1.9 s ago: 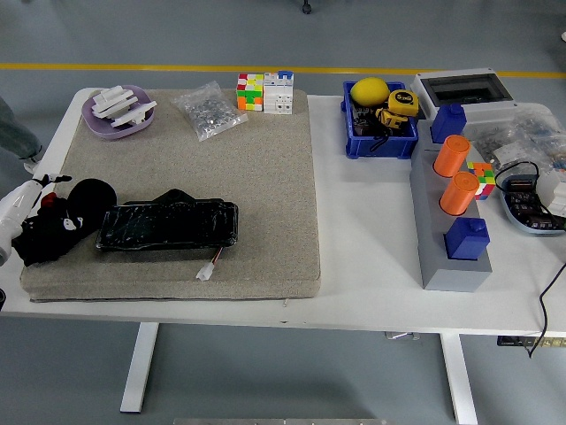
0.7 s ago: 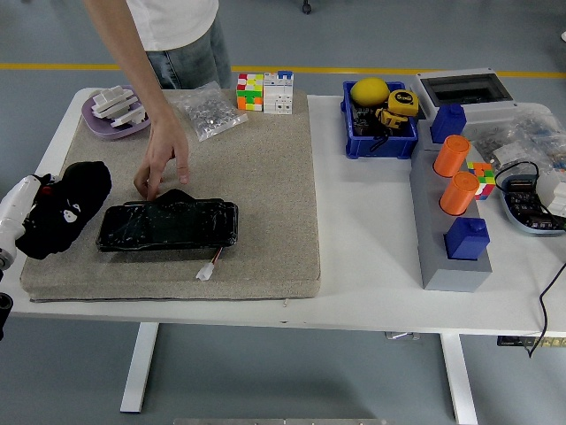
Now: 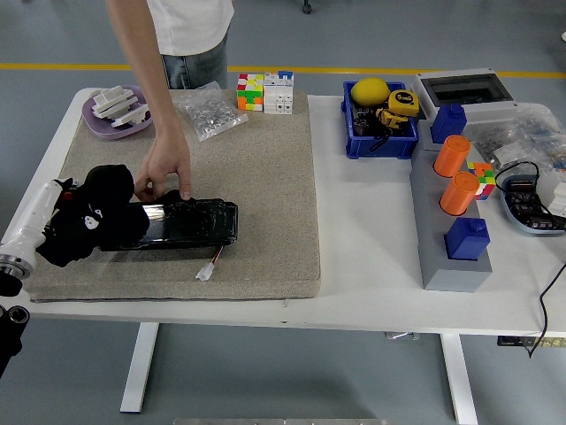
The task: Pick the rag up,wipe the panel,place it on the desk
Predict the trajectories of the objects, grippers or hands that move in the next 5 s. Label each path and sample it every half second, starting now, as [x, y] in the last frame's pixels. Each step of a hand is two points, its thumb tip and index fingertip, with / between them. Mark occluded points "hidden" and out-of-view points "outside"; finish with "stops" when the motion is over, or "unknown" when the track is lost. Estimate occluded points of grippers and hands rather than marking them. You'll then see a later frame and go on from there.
black rag: [87, 215] [111, 215] [152, 218] [186, 223] [211, 228] [192, 224] [146, 219] [109, 218] [91, 218] [111, 216] [159, 217]
white and black robot hand: [106, 212]/[83, 185] [131, 212]/[108, 185] [171, 215]/[157, 186] [203, 222]/[195, 192] [229, 229]/[222, 199] [211, 223]/[201, 193] [164, 215]/[149, 188] [129, 214]/[109, 187] [112, 214]/[90, 188] [130, 212]/[109, 186] [175, 216]/[160, 185]

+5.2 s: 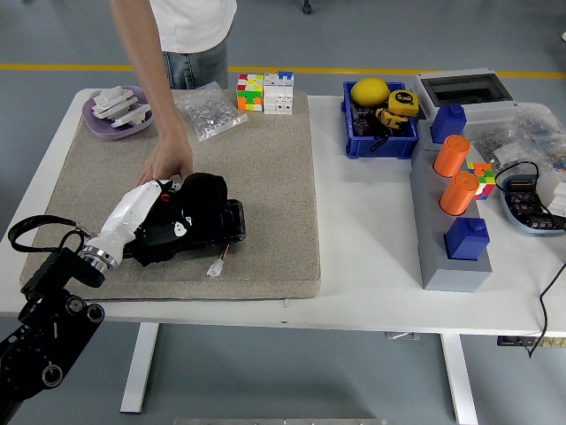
black rag: [179, 219] [216, 225] [189, 222] [147, 220] [103, 219] [111, 218] [152, 218] [195, 225] [215, 236] [199, 233] [149, 222]
white and black robot hand: [195, 219]/[183, 186] [233, 228]/[227, 195] [206, 222]/[199, 190] [165, 219]/[152, 188] [121, 218]/[102, 189] [128, 217]/[113, 186] [167, 218]/[157, 185] [209, 228]/[205, 194] [230, 240]/[231, 206] [215, 237]/[210, 201] [166, 222]/[157, 189]

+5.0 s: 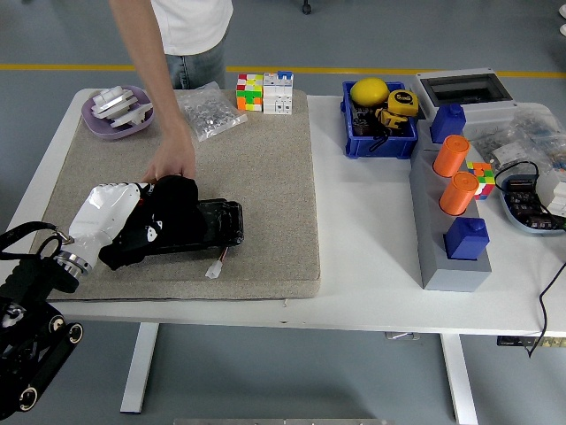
black rag: [149, 222] [111, 222] [83, 221] [64, 224] [61, 222] [57, 222] stops
white and black robot hand: [166, 222]/[157, 189] [128, 220]/[111, 189] [101, 220]/[81, 189] [81, 223]/[61, 192] [76, 229]/[63, 189] [87, 220]/[65, 170] [33, 171]/[24, 151] [8, 152]/[11, 145] [23, 151]/[29, 146] [32, 160]/[35, 153] [43, 168]/[43, 161]
human hand on the left: [189, 198]/[164, 197] [187, 197]/[162, 197] [191, 193]/[161, 196] [78, 51]/[70, 64] [24, 29]/[19, 41] outside outside outside outside outside outside

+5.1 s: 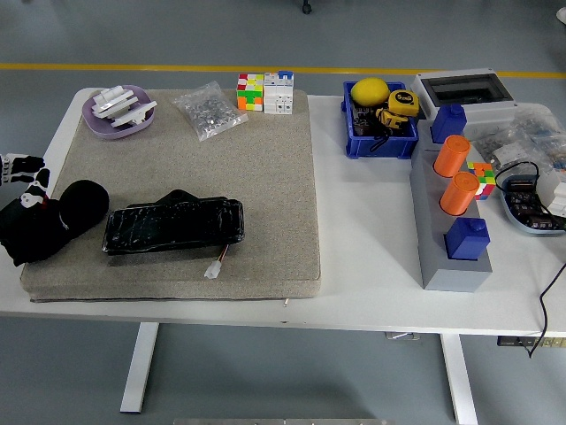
white and black robot hand: [45, 169]/[45, 162] [51, 162]/[49, 154] [60, 162]/[56, 154] [61, 157]/[57, 149] [60, 156]/[54, 147] [65, 156]/[59, 146] [75, 164]/[68, 153] [86, 189]/[71, 163] [83, 214]/[59, 168] [74, 220]/[54, 182] [69, 214]/[52, 187]
human hand on the left: outside outside outside outside outside outside outside outside outside [81, 74]/[84, 96] [181, 144]/[165, 163]

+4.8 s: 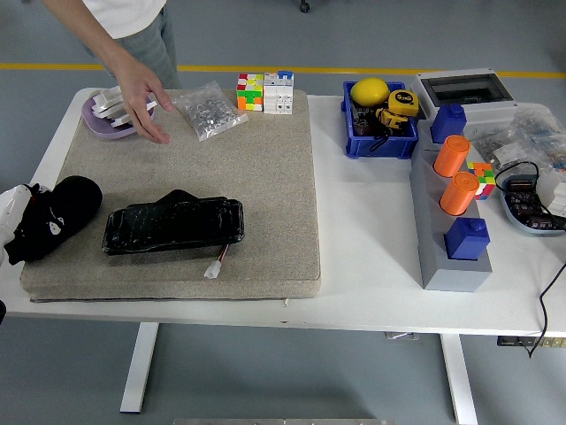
black rag: [52, 220] [53, 211] [66, 205] [100, 216] [139, 218] [178, 222] [201, 227] [192, 226] [147, 220] [111, 220] [110, 222]
white and black robot hand: [69, 218]/[50, 190] [69, 209]/[54, 182] [80, 203]/[68, 174] [115, 217]/[107, 186] [154, 220]/[149, 188] [191, 226]/[190, 193] [214, 232]/[215, 199] [205, 230]/[205, 198] [161, 222]/[154, 191] [126, 220]/[113, 189] [125, 223]/[114, 192]
human hand on the left: [172, 109]/[168, 140] [196, 197]/[161, 197] [190, 199]/[160, 197] stops

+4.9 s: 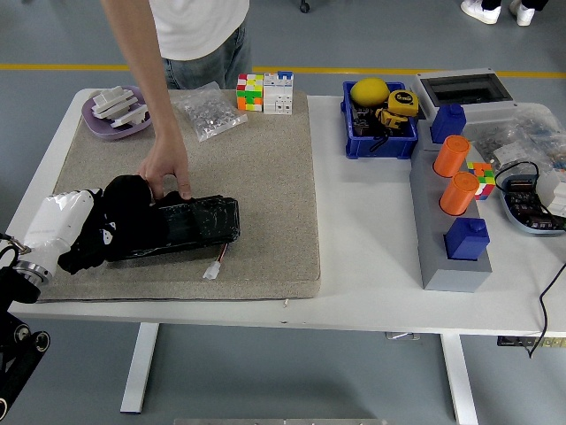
black rag: [104, 223] [134, 220] [184, 225] [212, 234] [184, 227] [147, 221] [113, 217] [111, 216] [155, 220] [195, 226] [212, 229]
white and black robot hand: [119, 223]/[107, 193] [149, 220]/[141, 189] [198, 228]/[196, 196] [225, 237]/[227, 205] [197, 230]/[195, 197] [162, 221]/[154, 191] [128, 217]/[117, 187] [126, 216]/[113, 186] [169, 221]/[162, 189] [208, 229]/[206, 197] [225, 233]/[224, 201]
human hand on the right: outside outside outside outside outside outside outside outside [263, 11]/[272, 17] [259, 18]/[266, 22] [256, 25]/[262, 27]

